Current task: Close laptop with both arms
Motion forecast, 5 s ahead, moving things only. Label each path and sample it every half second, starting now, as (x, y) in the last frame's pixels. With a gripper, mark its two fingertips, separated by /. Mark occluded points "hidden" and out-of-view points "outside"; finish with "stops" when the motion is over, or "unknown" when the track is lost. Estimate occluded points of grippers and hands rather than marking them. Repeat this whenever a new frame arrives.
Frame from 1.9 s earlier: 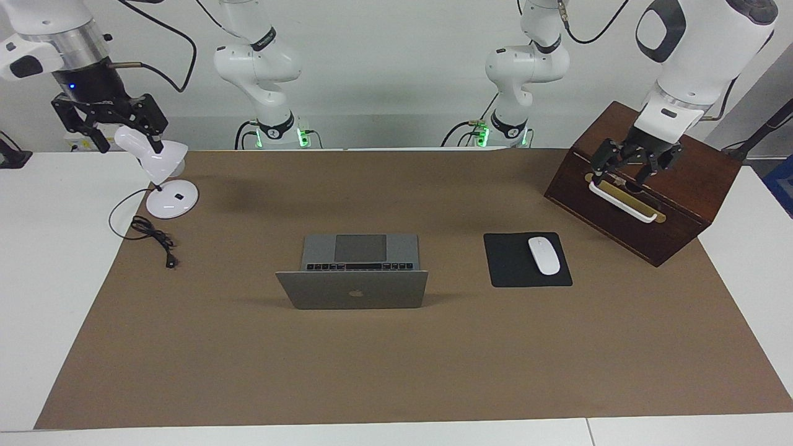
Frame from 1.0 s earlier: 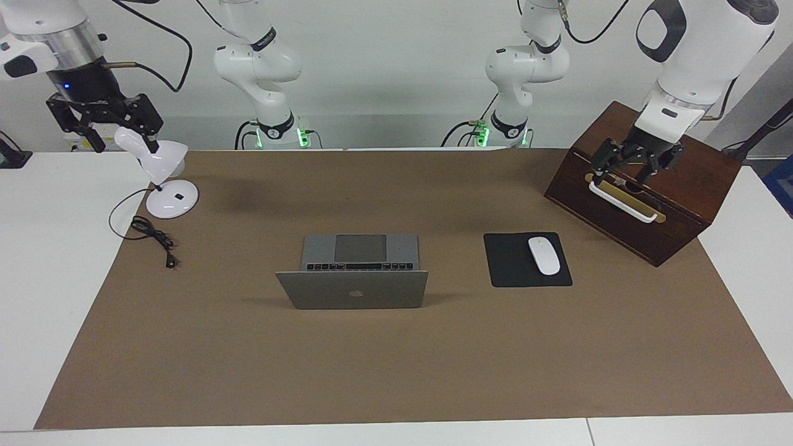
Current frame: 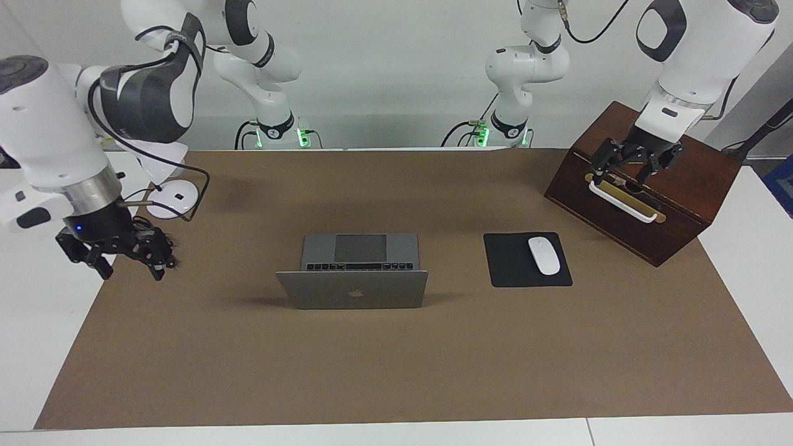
robot's left gripper: (599, 181)/(639, 180) (599, 180)/(639, 179) (599, 180)/(639, 179) (599, 180)/(639, 179) (595, 186)/(610, 185) (593, 193)/(594, 193) (548, 210)/(548, 210) (489, 222)/(489, 222) (442, 234)/(443, 234) (422, 246)/(423, 246) (407, 255)/(407, 255)
robot's right gripper: (110, 275)/(157, 276) (164, 296)/(180, 297) (214, 301)/(215, 301) (270, 309)/(270, 309) (293, 307)/(293, 307) (307, 307)/(307, 307) (321, 305)/(322, 305) (319, 308)/(319, 308) stops

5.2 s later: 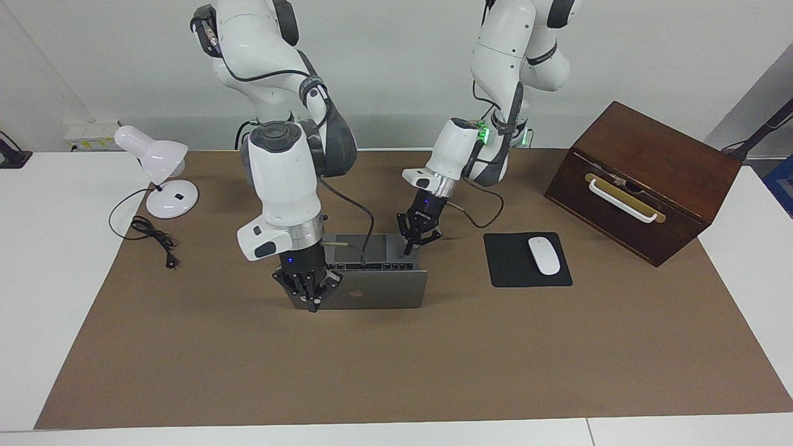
robot's right gripper: (309, 310)/(309, 310) (305, 310)/(306, 310) (299, 313)/(300, 313) (300, 312)/(300, 312) (300, 312)/(300, 312) (299, 310)/(300, 311) (298, 307)/(298, 307) (309, 286)/(309, 286) (330, 248)/(331, 248) stops

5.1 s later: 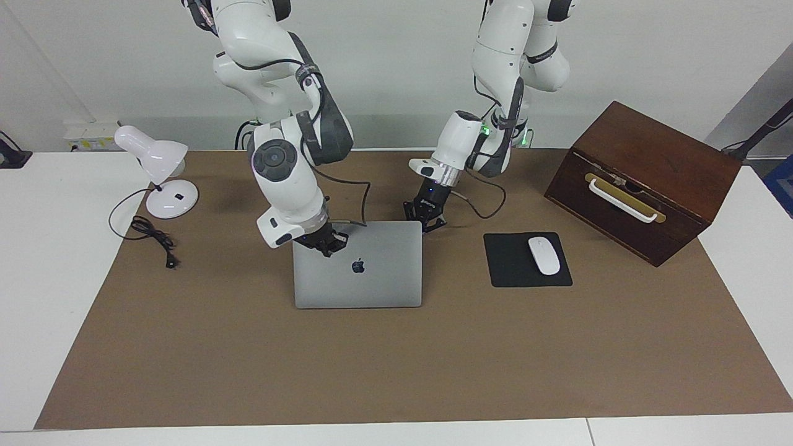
robot's left gripper: (412, 242)/(412, 243) (412, 242)/(412, 243) (412, 242)/(412, 243) (412, 242)/(412, 243) (412, 242)/(412, 243) (412, 242)/(412, 243) (412, 242)/(412, 242) (415, 237)/(415, 237) (430, 216)/(430, 216) (454, 201)/(454, 202) (474, 190)/(475, 190)
robot's right gripper: (328, 255)/(328, 255) (330, 260)/(330, 260) (331, 266)/(331, 266) (332, 267)/(332, 267) (315, 266)/(316, 266) (283, 272)/(285, 272) (270, 269)/(300, 270) (267, 268)/(302, 269) (266, 268)/(301, 269) (263, 269)/(297, 269) (260, 269)/(294, 269)

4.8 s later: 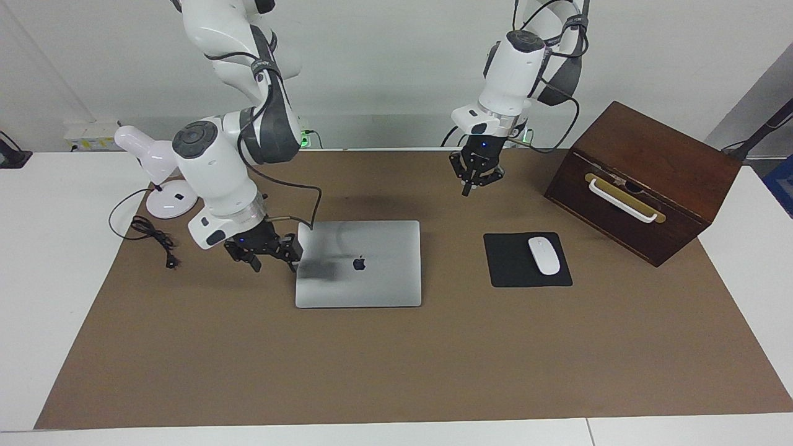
robot's left gripper: (466, 194)/(466, 194) (489, 184)/(489, 184) (517, 180)/(517, 180) (555, 170)/(555, 170) (586, 160)/(586, 160) (607, 152)/(608, 152) (612, 152)/(613, 152) (612, 151)/(617, 152) (596, 145)/(637, 148) stops

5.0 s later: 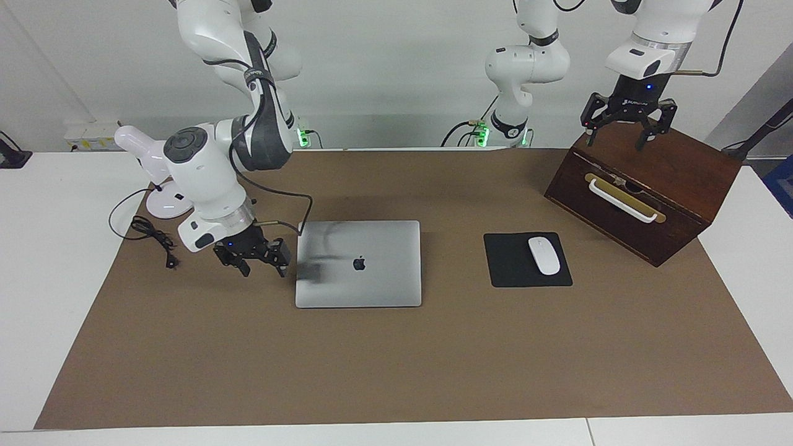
robot's right gripper: (249, 274)/(283, 275) (219, 266)/(255, 266) (177, 244)/(217, 245) (157, 214)/(199, 214) (164, 198)/(204, 198) (162, 189)/(202, 190) (160, 189)/(199, 191) stops

